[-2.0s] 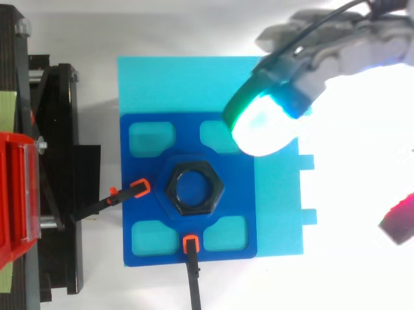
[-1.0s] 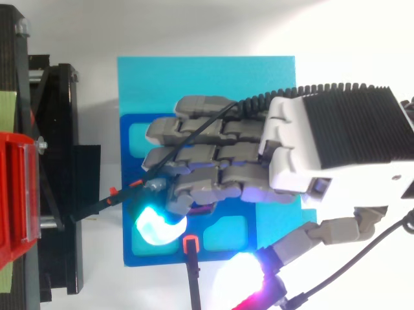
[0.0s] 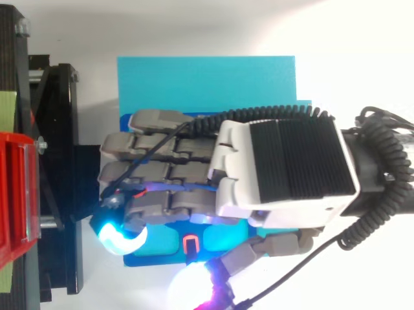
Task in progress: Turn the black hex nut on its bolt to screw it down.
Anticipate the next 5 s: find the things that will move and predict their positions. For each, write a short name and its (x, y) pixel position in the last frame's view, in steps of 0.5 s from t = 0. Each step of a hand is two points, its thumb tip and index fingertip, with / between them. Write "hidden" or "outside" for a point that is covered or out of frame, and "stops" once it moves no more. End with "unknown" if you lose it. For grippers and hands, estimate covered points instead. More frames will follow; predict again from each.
five-fingered robot hand: (186, 292)/(122, 240) (191, 284)/(131, 234) (196, 276)/(140, 227) (202, 262)/(148, 215) (210, 238)/(154, 195) (218, 214)/(159, 174) (211, 222)/(153, 181) (196, 251)/(139, 206) (186, 280)/(130, 234) (190, 287)/(134, 243) (199, 288)/(139, 247)

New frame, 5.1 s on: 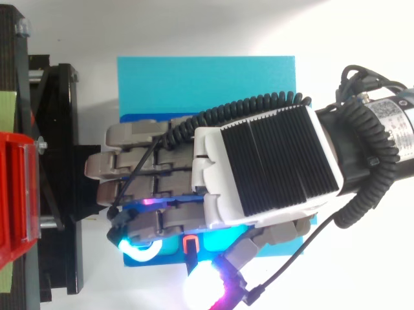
five-fingered robot hand: (201, 289)/(140, 248) (206, 268)/(146, 229) (211, 252)/(150, 214) (216, 238)/(152, 201) (222, 213)/(156, 178) (218, 214)/(152, 178) (198, 270)/(130, 233) (191, 309)/(124, 284) (200, 292)/(136, 254) (204, 264)/(145, 223) (211, 239)/(152, 198)

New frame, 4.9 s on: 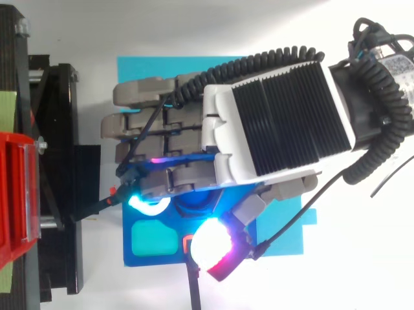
five-fingered robot hand: (208, 246)/(150, 203) (224, 211)/(161, 175) (234, 172)/(170, 137) (204, 233)/(138, 188) (200, 283)/(136, 238) (205, 287)/(144, 245) (207, 273)/(149, 232) (210, 261)/(151, 221) (217, 240)/(153, 204) (224, 214)/(158, 180) (224, 206)/(160, 170)

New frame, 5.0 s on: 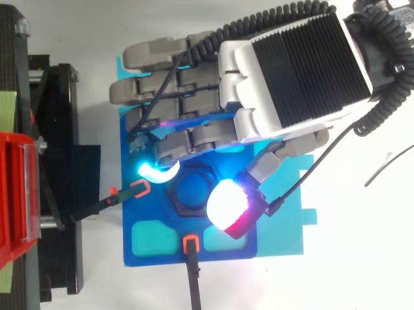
five-fingered robot hand: (224, 206)/(160, 170) (210, 246)/(144, 206) (199, 281)/(132, 240) (199, 290)/(133, 250) (203, 286)/(141, 246) (208, 285)/(147, 245) (210, 284)/(149, 244) (213, 279)/(153, 241) (222, 268)/(160, 231) (233, 250)/(163, 221) (242, 231)/(162, 209)

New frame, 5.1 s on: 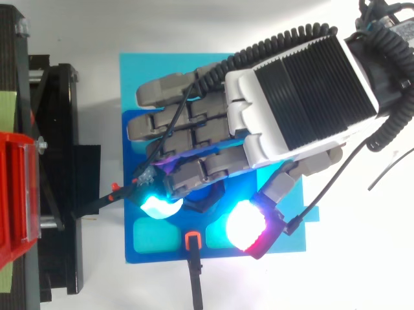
five-fingered robot hand: (243, 227)/(162, 206) (246, 209)/(163, 187) (246, 190)/(174, 164) (231, 218)/(162, 184) (207, 288)/(140, 252) (199, 302)/(130, 270) (194, 298)/(128, 264) (197, 285)/(136, 248) (199, 274)/(138, 238) (187, 276)/(128, 244) (187, 271)/(127, 240)

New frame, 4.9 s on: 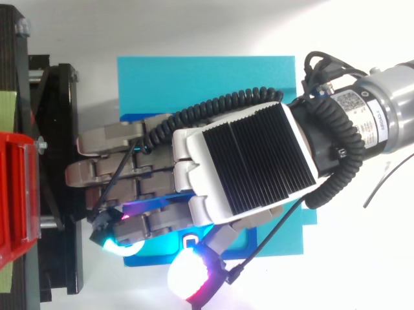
five-fingered robot hand: (184, 276)/(124, 244) (197, 254)/(138, 223) (202, 249)/(142, 220) (206, 245)/(146, 216) (213, 222)/(152, 195) (219, 201)/(158, 175) (228, 178)/(165, 153) (205, 220)/(141, 192) (190, 273)/(126, 240) (195, 271)/(134, 241) (197, 268)/(136, 238)

